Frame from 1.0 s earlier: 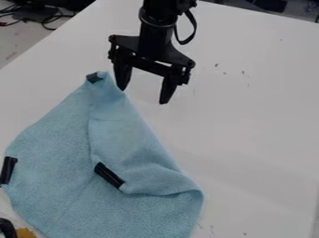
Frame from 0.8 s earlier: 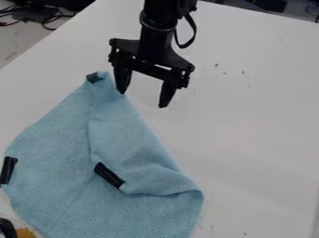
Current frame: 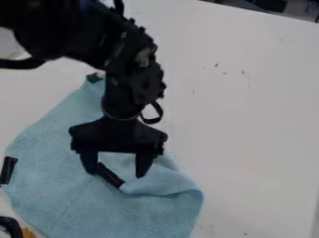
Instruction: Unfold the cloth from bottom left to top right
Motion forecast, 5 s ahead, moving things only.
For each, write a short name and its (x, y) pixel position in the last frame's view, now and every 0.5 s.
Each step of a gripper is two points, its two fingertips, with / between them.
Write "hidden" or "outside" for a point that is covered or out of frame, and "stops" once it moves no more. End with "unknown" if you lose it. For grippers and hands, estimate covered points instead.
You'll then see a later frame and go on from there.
light blue cloth with black taped corners: (103, 172) (103, 172) (103, 172) (102, 172) (102, 172) (107, 168) (118, 162) (118, 165) (118, 167) (117, 166) (118, 164)
black robot gripper: (92, 174)/(139, 178) (88, 178)/(133, 180) (86, 181)/(129, 182) (96, 180)/(120, 181) (104, 180)/(112, 181) (111, 160)/(120, 162) (128, 144)/(136, 146) (117, 161)/(138, 161) (107, 179)/(140, 176) (117, 174)/(129, 174) (113, 167)/(139, 165)

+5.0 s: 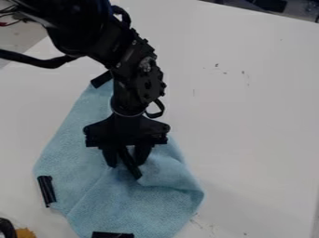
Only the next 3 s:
light blue cloth with black taped corners: (118, 164) (118, 164) (119, 163) (124, 159) (131, 154) (137, 151) (143, 152)
black robot gripper: (113, 167)/(139, 165) (110, 160)/(145, 160) (121, 152)/(141, 153) (143, 130)/(151, 131) (172, 109)/(178, 111) (198, 109)/(204, 110) (208, 107)/(214, 108)

